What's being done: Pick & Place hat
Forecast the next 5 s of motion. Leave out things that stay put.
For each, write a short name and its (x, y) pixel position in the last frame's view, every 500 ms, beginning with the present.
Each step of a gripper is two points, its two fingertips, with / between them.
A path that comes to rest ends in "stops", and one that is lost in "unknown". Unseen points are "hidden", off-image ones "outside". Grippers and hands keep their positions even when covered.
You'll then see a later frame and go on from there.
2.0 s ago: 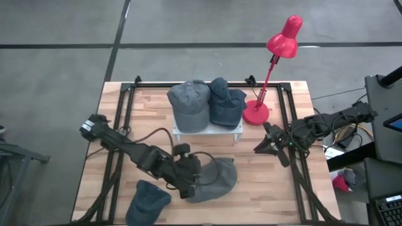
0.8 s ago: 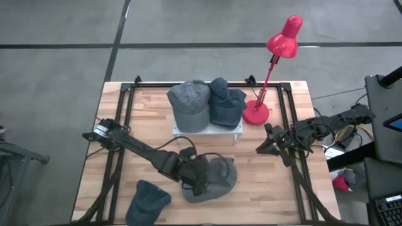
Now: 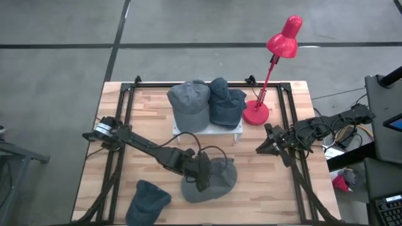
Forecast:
grey baseball cap: (210, 180) (210, 180) (210, 181) (208, 184) (211, 189) (218, 177) (211, 146) (203, 115) (197, 91) (195, 92) (193, 93)
robot's left gripper: (204, 169)/(208, 176) (202, 168)/(207, 175) (201, 169)/(205, 175) (203, 176)/(203, 176) (208, 179)/(208, 179) (212, 172)/(212, 172) (194, 144)/(194, 144) (179, 113)/(179, 113) (182, 92)/(182, 92) stops

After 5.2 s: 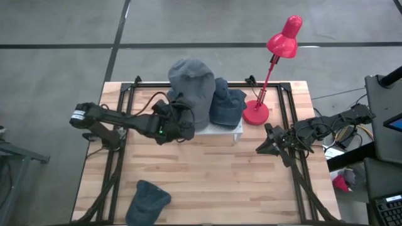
robot's left gripper: (181, 92)/(181, 92) (181, 97)/(181, 97) (180, 98)/(182, 97) (176, 99)/(178, 97) (180, 121)/(183, 121) (184, 157)/(187, 159) (168, 179)/(171, 182) (141, 187)/(145, 189) (136, 191)/(141, 194) (135, 198)/(140, 200) (135, 195)/(139, 197)

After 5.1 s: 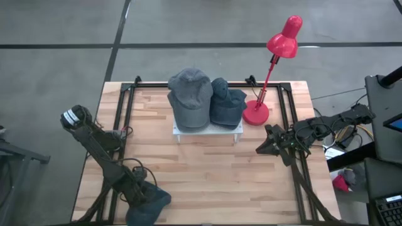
dark blue baseball cap: (147, 203) (150, 204) (153, 205) (182, 183) (206, 168) (223, 166) (230, 167) (228, 167) (224, 167) (223, 166) (222, 165)
robot's left gripper: (137, 196)/(142, 198) (139, 196)/(143, 198) (148, 197)/(149, 197) (174, 180)/(174, 180) (195, 156)/(195, 156) (213, 160)/(213, 160) (220, 160)/(220, 160) (219, 160)/(219, 160) (212, 161)/(212, 161) stops
robot's right gripper: (257, 153)/(256, 151) (256, 152)/(256, 150) (256, 151)/(256, 150) (258, 155)/(257, 154) (261, 156)/(260, 154) (260, 164)/(254, 157) (259, 170)/(252, 161) (254, 174)/(248, 163) (256, 173)/(251, 162) (253, 171)/(247, 161) (251, 169)/(246, 158)

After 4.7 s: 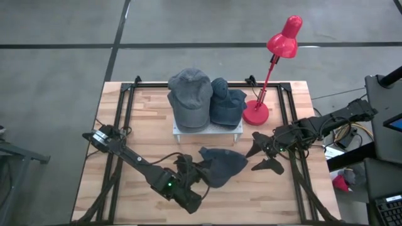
dark blue baseball cap: (222, 166) (221, 164) (219, 163) (216, 161) (214, 160) (216, 158) (217, 155) (218, 154) (221, 155) (227, 147) (238, 120)
robot's left gripper: (211, 160)/(211, 160) (211, 157)/(211, 157) (206, 155)/(206, 155) (204, 154)/(204, 154) (201, 154)/(201, 154) (202, 152)/(202, 152) (202, 149)/(202, 149) (204, 147)/(204, 147) (204, 146)/(205, 146) (202, 146)/(204, 146) (193, 150)/(196, 152)
robot's right gripper: (252, 170)/(246, 158) (250, 169)/(244, 158) (250, 169)/(244, 157) (250, 168)/(241, 155) (247, 164)/(239, 150) (239, 166)/(232, 152) (235, 171)/(227, 158) (236, 172)/(228, 162) (233, 169)/(233, 168) (239, 165)/(239, 165) (248, 136)/(248, 136)

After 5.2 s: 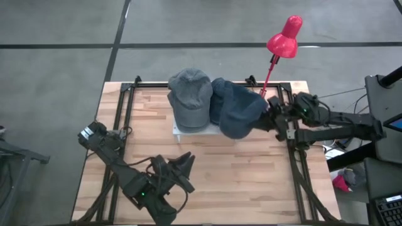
dark blue baseball cap: (242, 109) (234, 99) (229, 97) (228, 98) (227, 99) (229, 100) (229, 101) (229, 101) (229, 100) (231, 97) (233, 99)
robot's left gripper: (191, 153)/(194, 155) (186, 154)/(189, 158) (183, 152)/(186, 155) (183, 153)/(186, 156) (183, 153)/(186, 156) (182, 152)/(186, 156) (182, 152)/(186, 156) (182, 152)/(186, 156) (182, 152)/(186, 155) (182, 152)/(186, 155) (184, 146)/(188, 149)
robot's right gripper: (248, 125)/(248, 125) (241, 107)/(241, 107) (236, 102)/(236, 102) (234, 104)/(234, 104) (234, 104)/(233, 104) (236, 106)/(235, 107) (237, 106)/(235, 108) (238, 105)/(236, 107) (237, 104)/(235, 105) (239, 100)/(239, 100) (246, 104)/(246, 104)

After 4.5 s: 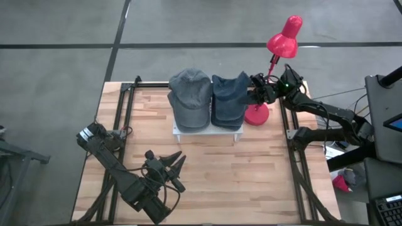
dark blue baseball cap: (231, 97) (233, 99) (235, 100) (237, 102) (239, 100) (240, 99) (241, 97) (242, 96) (240, 97) (239, 101) (237, 102)
robot's left gripper: (182, 152)/(186, 155) (184, 146)/(188, 149) (189, 145)/(193, 147) (198, 142)/(203, 143) (209, 134)/(214, 133) (215, 127)/(219, 125) (221, 124)/(224, 122) (229, 118)/(232, 116) (235, 116)/(238, 117) stops
robot's right gripper: (239, 100)/(239, 100) (246, 104)/(246, 104) (246, 108)/(246, 108) (248, 112)/(248, 112) (250, 111)/(250, 111) (250, 111)/(250, 111) (251, 110)/(251, 110) (252, 111)/(252, 111) (252, 110)/(252, 110) (252, 114)/(251, 114) (256, 119)/(252, 117)

